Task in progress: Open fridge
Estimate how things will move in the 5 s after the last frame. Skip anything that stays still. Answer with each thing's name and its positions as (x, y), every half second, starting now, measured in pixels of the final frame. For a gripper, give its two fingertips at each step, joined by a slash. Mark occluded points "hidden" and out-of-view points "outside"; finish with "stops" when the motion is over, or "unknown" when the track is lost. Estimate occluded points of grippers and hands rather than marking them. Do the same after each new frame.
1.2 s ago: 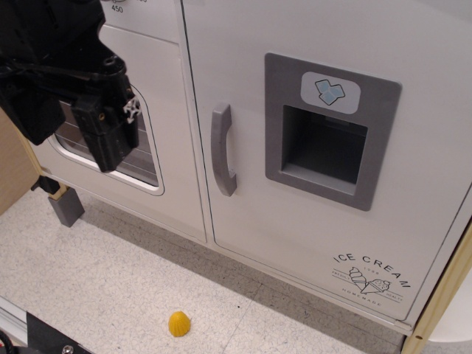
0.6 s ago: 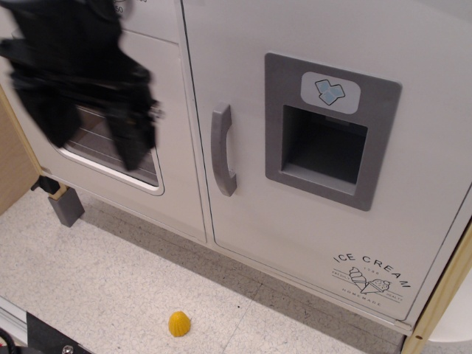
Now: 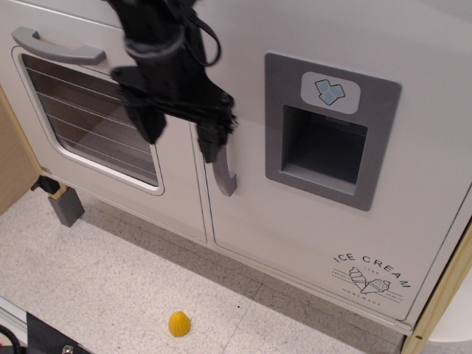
white toy fridge door: (324, 142) (324, 142) (324, 142) (320, 144) (314, 147) (308, 151) (311, 149) (313, 148) (313, 148) (308, 156) (298, 170)
black robot gripper: (152, 143)/(210, 161) (182, 148)/(234, 165) (198, 148)/(242, 163) (183, 154)/(223, 169) (148, 164)/(193, 180) (113, 173)/(163, 190) (46, 113)/(103, 115) (36, 65)/(96, 54) (74, 38)/(132, 20) (94, 48)/(151, 28) (94, 81)/(156, 63)

